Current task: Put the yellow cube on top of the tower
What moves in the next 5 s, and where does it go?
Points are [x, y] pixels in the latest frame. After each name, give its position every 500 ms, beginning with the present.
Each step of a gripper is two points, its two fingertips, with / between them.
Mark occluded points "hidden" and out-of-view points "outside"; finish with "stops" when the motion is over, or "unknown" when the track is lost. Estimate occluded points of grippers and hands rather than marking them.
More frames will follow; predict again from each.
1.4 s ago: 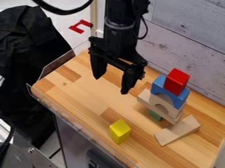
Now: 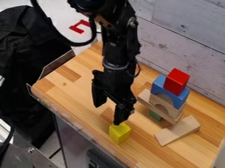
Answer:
yellow cube: [120, 132] [120, 132] [120, 132] [123, 128] [137, 110] [152, 92] [167, 75] [183, 69] [191, 65] [185, 65] [184, 63]
black robot gripper: [101, 105]/[120, 123] [103, 111]/[122, 130] [104, 117]/[123, 136] [110, 118]/[129, 138] [125, 103]/[144, 121] [140, 87]/[159, 103] [155, 71]/[174, 86] [171, 65]/[189, 81] [178, 62]/[196, 77] [173, 62]/[191, 76] [171, 60]/[190, 73]

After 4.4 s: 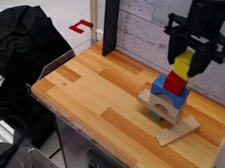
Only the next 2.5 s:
yellow cube: [186, 65] [184, 63] [182, 61] [181, 62] [180, 63] [179, 65]
black robot gripper: [174, 62]/[192, 76] [172, 61]/[190, 74] [170, 59]/[189, 71] [168, 59]/[189, 72] [166, 61]/[191, 75] [164, 62]/[192, 77]

